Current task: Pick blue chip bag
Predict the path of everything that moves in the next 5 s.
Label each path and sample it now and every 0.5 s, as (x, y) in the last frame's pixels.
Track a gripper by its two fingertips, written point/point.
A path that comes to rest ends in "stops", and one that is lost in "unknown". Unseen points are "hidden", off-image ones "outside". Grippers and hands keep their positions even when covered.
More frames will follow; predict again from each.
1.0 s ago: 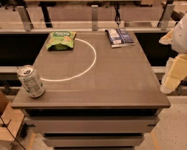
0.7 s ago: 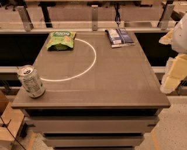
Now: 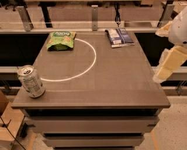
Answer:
robot gripper: (156, 80)/(156, 33) (153, 69)/(157, 28) (152, 59)/(160, 24) (148, 59)/(156, 26) (142, 58)/(153, 29) (133, 54)/(148, 31) (126, 51)/(142, 32) (120, 49)/(136, 33) (118, 48)/(135, 32) (115, 47)/(133, 31) (112, 45)/(132, 31)

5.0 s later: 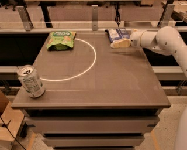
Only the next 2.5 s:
blue chip bag: (120, 38) (120, 38) (120, 37) (116, 37) (115, 34) (115, 31)
robot gripper: (112, 45)/(132, 31) (112, 46)/(131, 33) (112, 45)/(130, 34) (116, 41)/(124, 35) (117, 37)/(121, 33) (118, 33)/(119, 31)

